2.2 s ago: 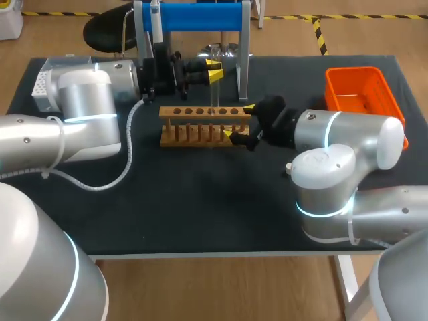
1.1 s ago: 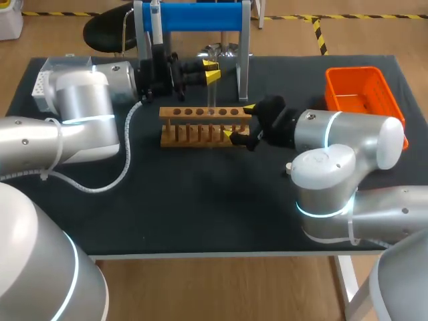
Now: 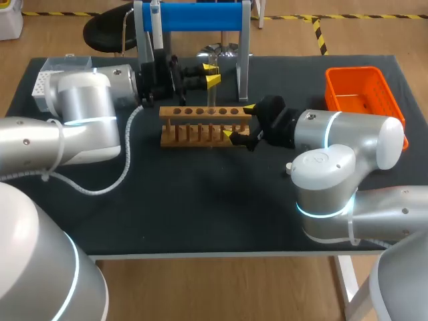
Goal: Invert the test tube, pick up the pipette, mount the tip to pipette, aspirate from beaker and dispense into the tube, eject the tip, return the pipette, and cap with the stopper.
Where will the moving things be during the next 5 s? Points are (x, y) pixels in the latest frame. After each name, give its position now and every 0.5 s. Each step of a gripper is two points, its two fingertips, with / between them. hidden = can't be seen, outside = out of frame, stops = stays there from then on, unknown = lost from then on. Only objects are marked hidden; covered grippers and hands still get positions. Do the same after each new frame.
clear glass test tube: (212, 86) (211, 86) (211, 88) (210, 89) (210, 91) (210, 92) (211, 93) (211, 94) (211, 96) stops
robot's left gripper: (219, 70)/(220, 75) (218, 71)/(220, 76) (217, 73)/(218, 78) (216, 75)/(217, 80) (217, 76)/(218, 80) (217, 76)/(219, 81) (217, 78)/(218, 83) (217, 79)/(218, 84) (216, 81)/(218, 85) stops

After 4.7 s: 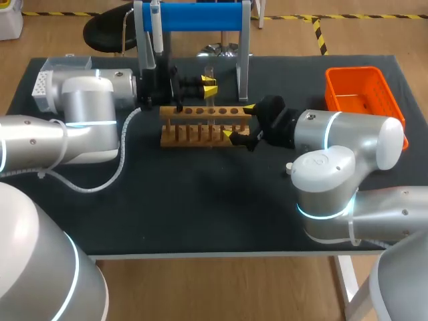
robot's left gripper: (216, 83)/(217, 87) (216, 83)/(217, 88) (216, 84)/(217, 89) (217, 85)/(217, 90) (217, 87)/(218, 92) (218, 81)/(220, 97) (214, 75)/(218, 96) (190, 74)/(196, 94) (177, 77)/(185, 98) (118, 81)/(135, 96) (49, 89)/(75, 97)

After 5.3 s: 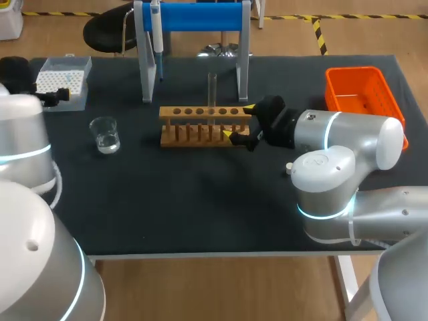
robot's left gripper: (38, 86)/(68, 91) (41, 76)/(71, 80) (44, 75)/(74, 78) (43, 74)/(73, 78) (47, 68)/(76, 74) (48, 73)/(78, 77) (54, 74)/(73, 77) (57, 74)/(71, 76) (58, 73)/(72, 75) (61, 73)/(72, 74) (62, 73)/(72, 74)

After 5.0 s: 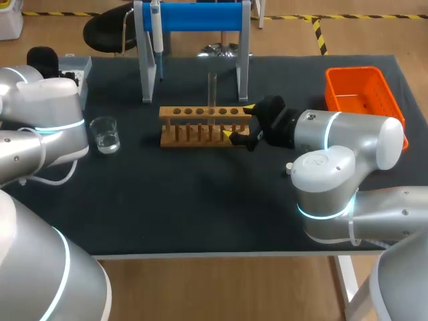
blue pipette tip: hidden hidden hidden hidden hidden hidden hidden hidden hidden (118, 77) (137, 84)
robot's left gripper: (62, 73)/(72, 74) (64, 74)/(73, 75) (66, 74)/(71, 75) (66, 74)/(71, 75) (68, 74)/(70, 75) (67, 69)/(69, 70) (65, 61)/(67, 61) (72, 52)/(74, 53) (77, 50)/(79, 51) (99, 53)/(101, 55) (145, 78)/(146, 80)

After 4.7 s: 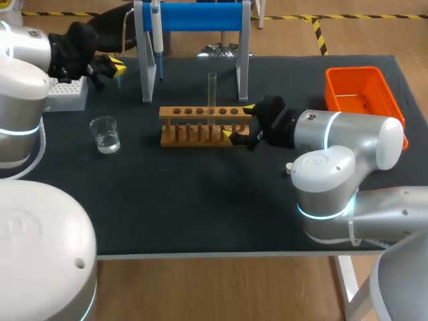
blue pipette tip: (118, 77) (150, 89) (171, 97) (178, 96) (185, 96) (197, 101) (205, 106) stops
robot's left gripper: (121, 65)/(122, 67) (157, 81)/(157, 83) (186, 88)/(186, 90) (193, 84)/(194, 86) (194, 85)/(194, 87) (203, 89)/(203, 91) (214, 96)/(214, 98) stops
robot's right gripper: (223, 133)/(241, 112) (223, 133)/(241, 112) (223, 133)/(241, 112) (223, 131)/(240, 110) (234, 133)/(246, 109) (245, 132)/(250, 104) (245, 133)/(245, 104) (226, 135)/(223, 106) (207, 125)/(205, 100) (198, 120)/(196, 101) (197, 115)/(195, 103)

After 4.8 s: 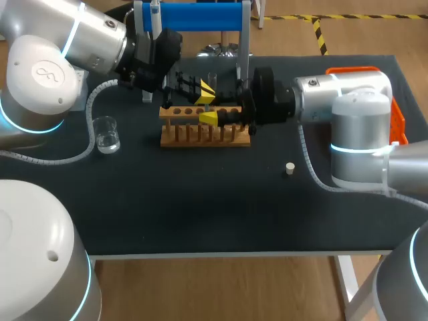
blue pipette tip: (207, 107) (207, 107) (216, 110) (243, 119) (277, 130) (299, 138) stops
robot's left gripper: (214, 96)/(214, 98) (214, 96)/(214, 98) (214, 92)/(214, 102) (213, 83)/(215, 111) (213, 83)/(215, 111) (213, 83)/(215, 111) (213, 83)/(215, 111) (182, 55)/(191, 83) (143, 39)/(163, 60) (134, 35)/(161, 50) (132, 26)/(163, 38)
robot's right gripper: (197, 116)/(195, 103) (197, 112)/(196, 106) (199, 111)/(199, 110) (242, 122)/(242, 121) (280, 134)/(280, 133) (288, 140)/(288, 138) stops

